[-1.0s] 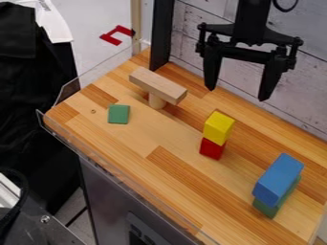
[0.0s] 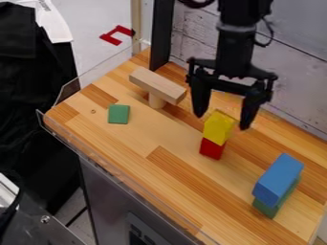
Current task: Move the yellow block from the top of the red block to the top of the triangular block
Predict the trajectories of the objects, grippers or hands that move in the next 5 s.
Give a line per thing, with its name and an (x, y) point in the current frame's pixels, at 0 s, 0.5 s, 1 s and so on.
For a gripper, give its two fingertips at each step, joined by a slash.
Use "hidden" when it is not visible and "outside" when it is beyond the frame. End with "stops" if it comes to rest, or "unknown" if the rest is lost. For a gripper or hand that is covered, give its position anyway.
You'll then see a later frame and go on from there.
yellow block: (219, 128) (220, 127) (221, 126) (220, 126) (219, 126) (218, 124) (218, 123) (204, 84) (190, 44) (164, 53) (169, 70)
black robot gripper: (199, 117)/(243, 129) (198, 129)/(239, 142) (198, 137)/(239, 149) (195, 140)/(236, 151) (194, 139)/(233, 150) (198, 134)/(231, 142) (201, 129)/(229, 135) (187, 93)/(217, 96) (173, 56)/(205, 57) (151, 64)/(180, 62) (158, 82)/(184, 77)

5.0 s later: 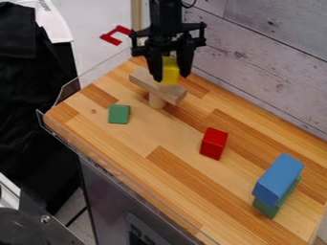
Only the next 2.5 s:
yellow block: (169, 70) (164, 71) (154, 65) (150, 67) (154, 75) (158, 76)
black robot gripper: (158, 82)/(184, 77) (158, 84)/(181, 75) (154, 78)/(174, 65) (155, 79)/(170, 64) (160, 86)/(174, 71) (165, 87)/(177, 71)

